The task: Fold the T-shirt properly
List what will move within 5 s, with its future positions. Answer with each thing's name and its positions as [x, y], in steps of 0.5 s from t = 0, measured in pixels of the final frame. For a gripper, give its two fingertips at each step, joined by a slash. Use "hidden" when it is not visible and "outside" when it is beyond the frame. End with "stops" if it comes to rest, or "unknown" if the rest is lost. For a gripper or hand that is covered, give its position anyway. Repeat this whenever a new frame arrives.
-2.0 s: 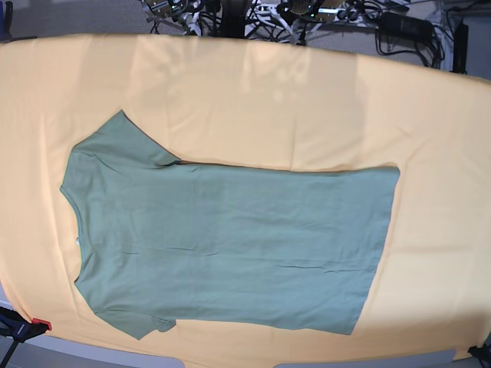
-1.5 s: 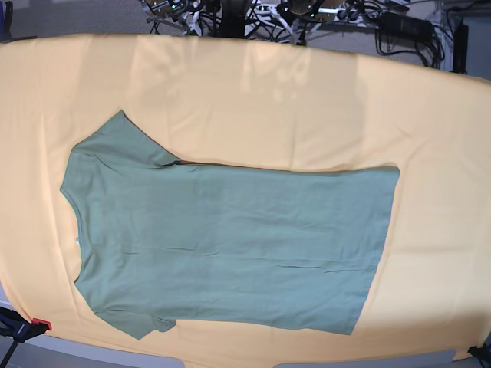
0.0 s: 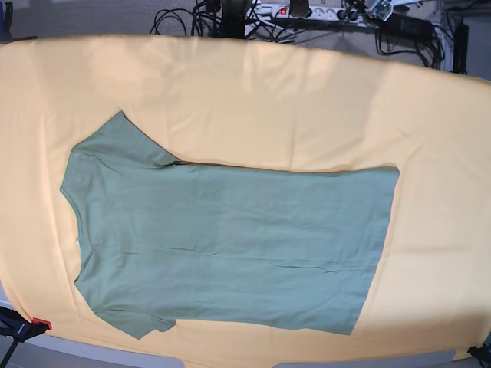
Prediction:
robot's left gripper: outside [378, 39]/[378, 38] [389, 98]/[388, 97] [404, 151]/[404, 150] [396, 172]/[384, 150] [390, 195]/[385, 172] [385, 194]/[385, 173] [379, 190]/[378, 188] [375, 188]/[375, 186] stops
robot's right gripper: outside [111, 15]/[109, 16] [95, 59]/[93, 60] [102, 106]/[100, 107] [108, 98]/[107, 99] [116, 86]/[114, 87] [116, 85]/[115, 86] [128, 80]/[105, 99] [121, 129]/[92, 151] [105, 145]/[81, 162] [115, 149]/[94, 165]

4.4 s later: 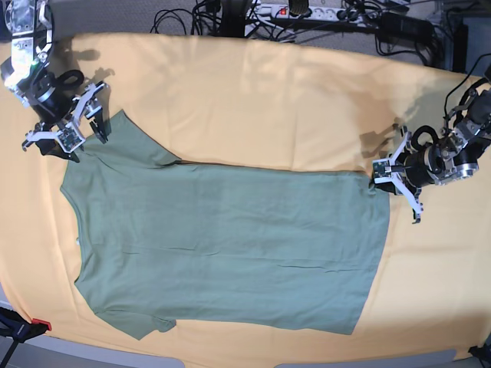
green T-shirt: [218, 236] [218, 236] [217, 240] [210, 218] [203, 196] [196, 168] [196, 143] [195, 147] [194, 166] [193, 167] [194, 170]
robot's left gripper: [375, 188]/[375, 186] [375, 188]/[375, 186] [377, 187]/[376, 185] [383, 184]/[383, 182] [379, 159]/[379, 156] [379, 109]/[379, 107] [380, 81]/[381, 79] [374, 102]/[374, 100] [357, 129]/[357, 127] [361, 155]/[361, 153] [368, 189]/[363, 164]
robot's right gripper: [106, 146]/[81, 164] [109, 150]/[87, 166] [100, 157]/[98, 158] [77, 164]/[74, 166] [66, 122]/[64, 125] [41, 90]/[39, 93] [44, 61]/[42, 64] [52, 86]/[50, 89] [37, 113]/[35, 116] [42, 111]/[40, 113] [45, 132]/[23, 147]

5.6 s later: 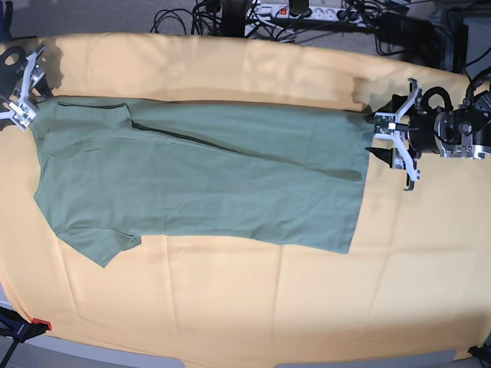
robot's left gripper: [367, 151]/[368, 125] [366, 152]/[367, 126] [366, 152]/[367, 126] [364, 140]/[366, 114] [363, 128]/[367, 104] [353, 137]/[356, 113] [351, 145]/[354, 126] [352, 152]/[354, 133] [351, 153]/[353, 133] [364, 147]/[365, 128] [365, 134]/[367, 115]
robot's right gripper: [51, 100]/[32, 121] [51, 90]/[33, 110] [53, 102]/[40, 116] [46, 110]/[44, 112] [46, 110]/[44, 112] [45, 109]/[43, 111] [45, 108]/[43, 111] [45, 108]/[43, 111] [45, 108]/[43, 111] [45, 108]/[43, 111] [43, 112]/[41, 115]

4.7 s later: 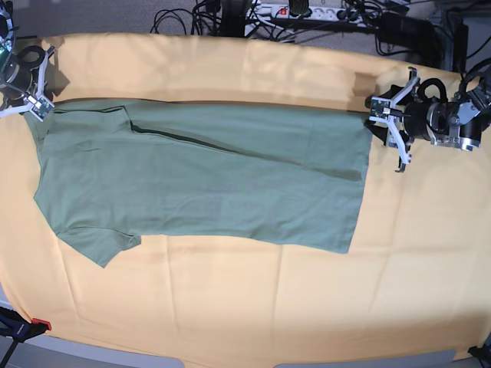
green T-shirt: [194, 173] [194, 172] [194, 171] [196, 157] [198, 127] [198, 125] stops
robot's left gripper: [366, 131]/[368, 112] [357, 138]/[357, 130] [356, 125]/[356, 123] [373, 117]/[373, 115] [375, 73]/[375, 71] [375, 74]/[376, 67] [376, 115]/[377, 88] [409, 226]/[396, 210] [375, 220]/[363, 217] [330, 203]/[320, 198] [333, 202]/[332, 202]
robot's right gripper: [44, 109]/[42, 111] [43, 112]/[41, 115] [47, 101]/[46, 103] [45, 80]/[44, 82] [43, 56]/[42, 58] [41, 51]/[39, 57] [41, 69]/[28, 93] [26, 95]/[8, 116] [29, 96]/[10, 116] [31, 103]/[12, 123] [30, 139]/[7, 153]

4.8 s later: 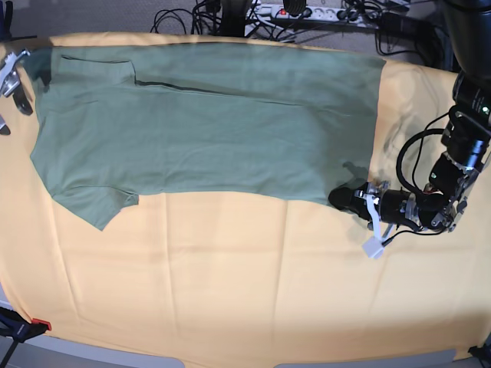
green T-shirt: [198, 123] [198, 123] [198, 123] [199, 127] [202, 139] [204, 151] [209, 184] [209, 187] [207, 182] [209, 184] [206, 178]
robot's left gripper: [332, 200]/[332, 200] [326, 203]/[326, 202] [325, 203]/[325, 202] [326, 202]/[325, 202] [325, 203]/[325, 203] [336, 236]/[335, 236] [346, 273]/[345, 273] [336, 245]/[335, 244] [337, 230]/[336, 229] [351, 251]/[350, 251] [348, 232]/[347, 232]
robot's right gripper: [31, 114]/[10, 133] [32, 167]/[12, 170] [56, 223]/[42, 219] [71, 206]/[62, 200] [66, 206]/[64, 205] [56, 223]/[54, 223] [68, 256]/[66, 256] [76, 245]/[73, 245] [63, 234]/[60, 234] [63, 243]/[60, 243] [63, 236]/[61, 236]

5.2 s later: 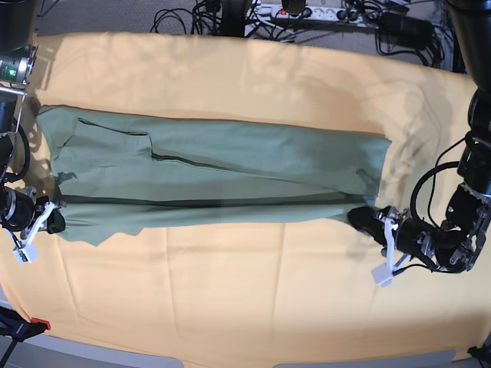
green T-shirt: [204, 173] [200, 166] [199, 168] [199, 168] [199, 168] [200, 168] [203, 166] [206, 163] stops
robot's left gripper: [351, 219]/[351, 218] [356, 190]/[355, 190] [356, 197]/[344, 188] stops
robot's right gripper: [64, 236]/[61, 236] [64, 228]/[61, 228] [77, 242]/[58, 244] [97, 238]/[74, 240] [113, 231]/[94, 232] [107, 235]/[106, 235] [106, 234]/[105, 235] [99, 186]/[98, 187] [102, 195]/[101, 196] [107, 172]/[105, 173] [95, 156]/[81, 170]

